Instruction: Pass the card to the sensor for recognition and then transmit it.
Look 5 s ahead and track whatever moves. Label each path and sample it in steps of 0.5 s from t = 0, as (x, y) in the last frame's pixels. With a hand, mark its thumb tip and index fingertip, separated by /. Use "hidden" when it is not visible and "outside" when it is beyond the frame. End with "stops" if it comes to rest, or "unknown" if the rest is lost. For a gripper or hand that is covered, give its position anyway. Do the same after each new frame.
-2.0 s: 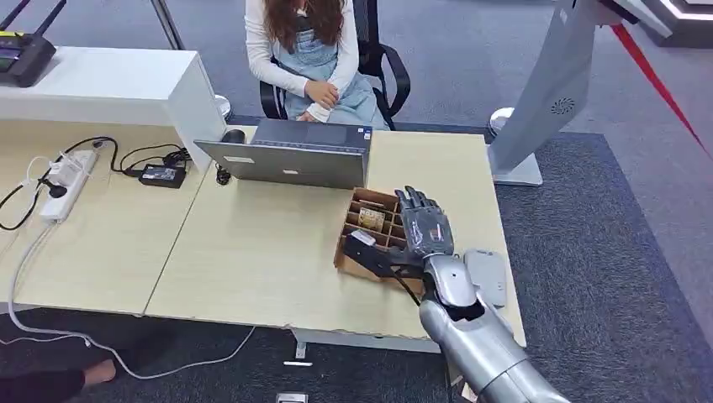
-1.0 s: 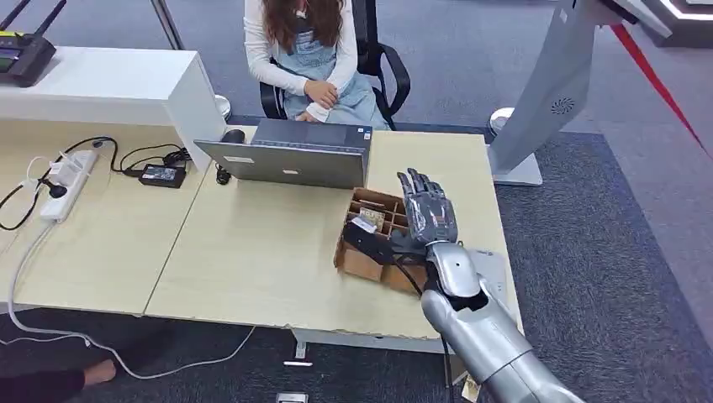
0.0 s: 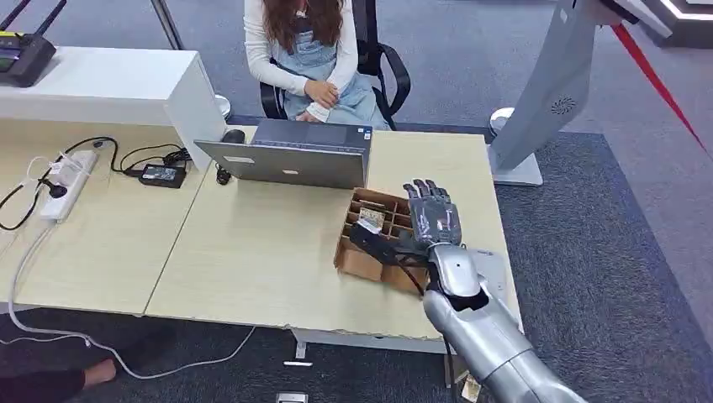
five-fingered robot hand: (401, 227)/(407, 186) (423, 218)/(430, 174) (444, 209)/(453, 162) (466, 200)/(477, 150) (454, 186)/(461, 134) (424, 206)/(428, 138) (394, 219)/(404, 151) (394, 218)/(404, 154) (400, 216)/(410, 154) (406, 212)/(410, 174) (414, 211)/(416, 191)

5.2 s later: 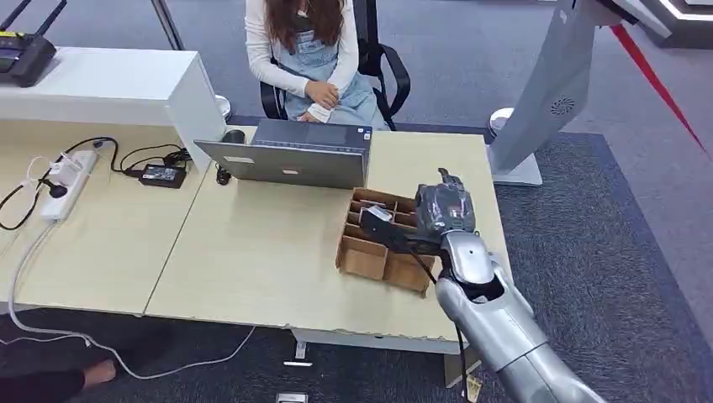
five-fingered robot hand: (417, 210)/(419, 196) (416, 212)/(418, 193) (416, 216)/(418, 187) (415, 219)/(419, 181) (414, 221)/(418, 181) (412, 222)/(415, 186) (413, 219)/(414, 195) (415, 217)/(415, 199) (417, 215)/(418, 205) (416, 214)/(417, 205) (402, 203)/(403, 193)
human hand on the left: (334, 89)/(336, 101) (334, 89)/(336, 101) (334, 89)/(336, 101) (334, 89)/(336, 101) (334, 89)/(336, 101) (334, 89)/(336, 101) (334, 89)/(336, 101) (334, 89)/(336, 101) (334, 89)/(336, 101) (335, 89)/(337, 102) (353, 89)/(352, 107)
human hand on the right: (303, 116)/(297, 121) (303, 116)/(297, 121) (303, 116)/(297, 121) (303, 116)/(297, 121) (303, 116)/(297, 121) (303, 116)/(297, 121) (303, 116)/(297, 121) (303, 116)/(297, 121) (303, 116)/(297, 121) (305, 116)/(300, 121) (333, 114)/(334, 120)

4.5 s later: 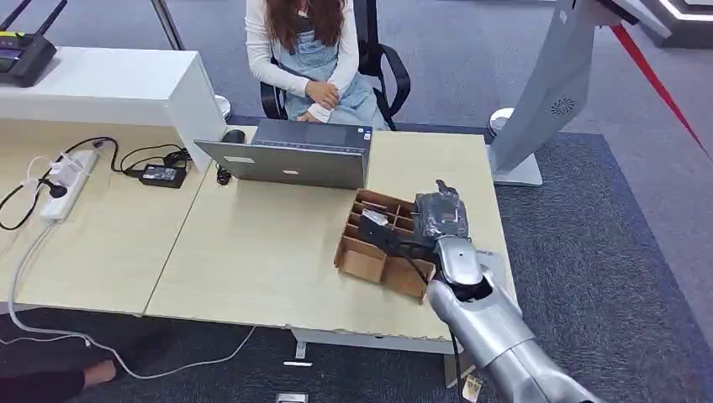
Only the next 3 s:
small yellowish card: hidden hidden (375, 177) (349, 139) hidden (314, 56) (330, 104)
five-fingered robot hand: (417, 215)/(418, 206) (403, 203)/(404, 194) (385, 179)/(385, 169) (353, 135)/(353, 123) (317, 141)/(325, 120) (293, 170)/(323, 118) (314, 149)/(348, 109)
human hand on the left: (334, 89)/(336, 101) (352, 89)/(351, 106) (358, 104)/(354, 132) (332, 140)/(329, 181) (314, 113)/(315, 133) (310, 60)/(316, 65) (325, 101)/(324, 109)
human hand on the right: (303, 116)/(297, 121) (331, 115)/(332, 120) (351, 115)/(356, 120) (352, 119)/(356, 124) outside (353, 108)/(357, 114) (335, 105)/(333, 111)

